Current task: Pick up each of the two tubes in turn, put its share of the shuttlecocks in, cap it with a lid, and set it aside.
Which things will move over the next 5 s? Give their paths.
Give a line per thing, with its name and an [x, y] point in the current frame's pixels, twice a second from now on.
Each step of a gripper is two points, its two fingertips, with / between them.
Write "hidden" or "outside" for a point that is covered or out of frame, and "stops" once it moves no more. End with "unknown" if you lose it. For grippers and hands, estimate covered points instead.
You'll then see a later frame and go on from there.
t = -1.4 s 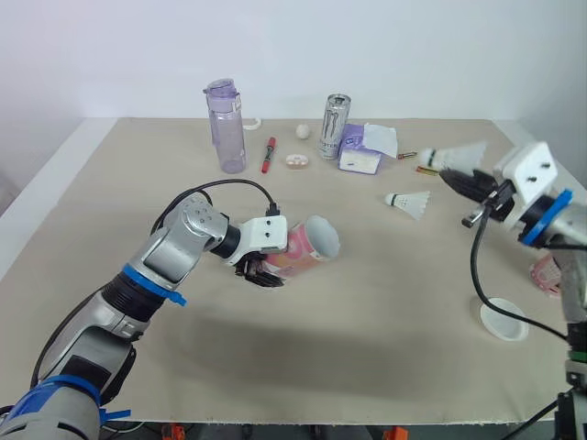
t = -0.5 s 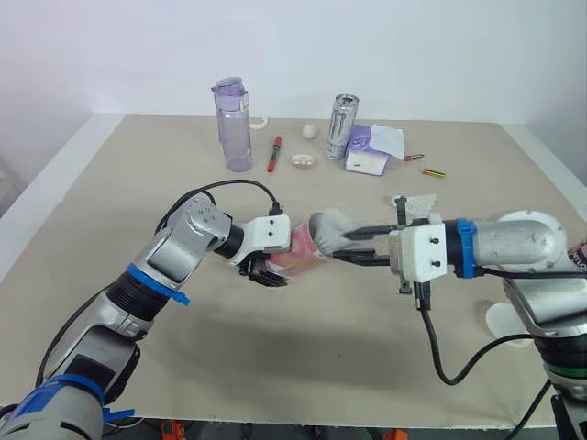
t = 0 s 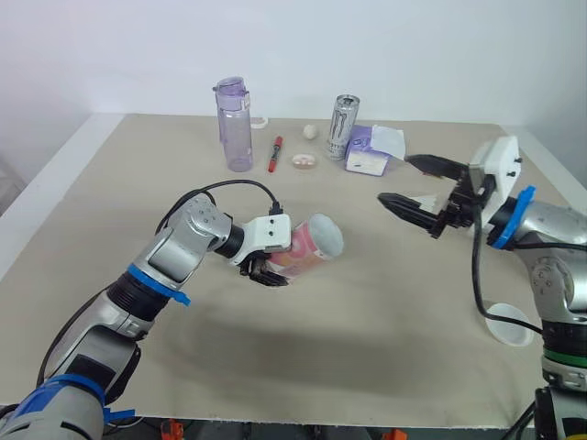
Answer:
white shuttlecock: [409, 203] [409, 203] [409, 203] [410, 201] [408, 192] [379, 181] [341, 215] [322, 234] [321, 238] [322, 238] hidden
right gripper: [377, 196]/[405, 159] [384, 200]/[409, 172] [391, 203]/[414, 185] [397, 205]/[415, 196] [398, 200]/[404, 196] [377, 201]/[383, 194] [340, 237]/[347, 226] [345, 237]/[350, 184] [348, 232]/[351, 189] [326, 241]/[325, 230] [307, 246]/[306, 242]

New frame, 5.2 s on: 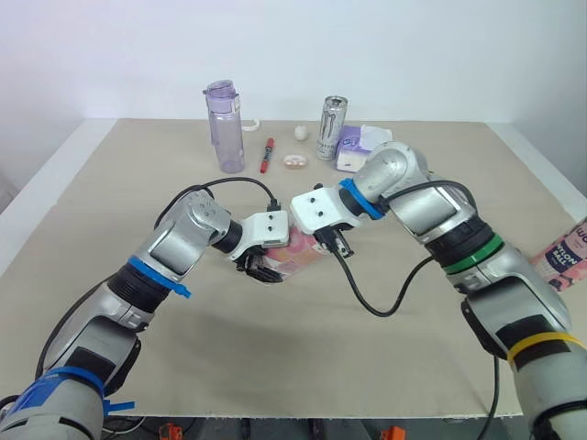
pink shuttlecock tube: [300, 247] [298, 245] [297, 242] [311, 252] [324, 267] [327, 272] [327, 272] [328, 271] [330, 269] [333, 266] [335, 264]
white shuttlecock: hidden hidden [308, 229] [317, 237] [327, 251] [330, 258] [330, 258] [331, 257] [334, 254] hidden hidden
white plastic lid: hidden hidden [507, 321] [507, 321] [507, 321] [507, 321] [506, 319] [484, 298] [431, 255] [390, 239] [357, 240]
left gripper: [283, 280]/[275, 249] [284, 278]/[276, 249] [286, 277]/[276, 248] [318, 287]/[307, 260] [338, 303]/[328, 275] [341, 311]/[331, 282] [340, 312]/[330, 284] [339, 311]/[329, 283] [339, 307]/[329, 279] [341, 304]/[330, 276] [343, 301]/[332, 274]
right gripper: [301, 247]/[300, 243] [323, 228]/[323, 224] [346, 210]/[346, 205] [377, 229]/[377, 225] [431, 266]/[440, 249] [483, 297]/[499, 266] [499, 311]/[509, 285] [480, 290]/[484, 275] [425, 239]/[426, 230] [381, 220]/[380, 214] [345, 223]/[343, 217]

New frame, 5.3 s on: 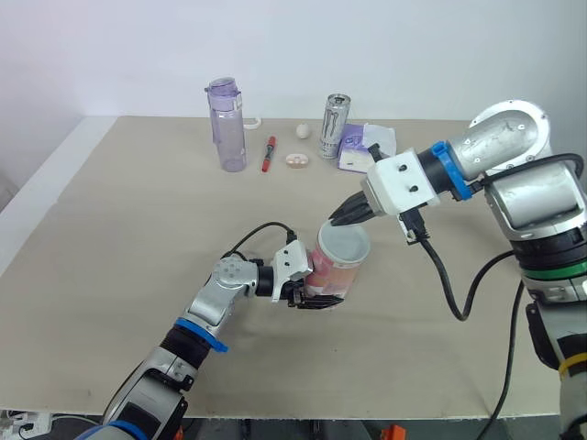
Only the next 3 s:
pink shuttlecock tube: [336, 263] [337, 263] [337, 263] [336, 262] [334, 262] [327, 260] [320, 256]
white plastic lid: [344, 240] [346, 242] [345, 238] [344, 239] [342, 240] [334, 238] [326, 236]
left gripper: [344, 300]/[333, 273] [344, 300]/[333, 273] [344, 300]/[333, 273] [343, 299]/[332, 272] [342, 298]/[331, 271] [335, 296]/[324, 269] [328, 292]/[318, 265]
right gripper: [331, 225]/[328, 219] [332, 226]/[329, 221] [336, 227]/[325, 200] [332, 235]/[328, 222] [330, 239]/[329, 234] [356, 235]/[356, 230] [395, 230]/[397, 225]

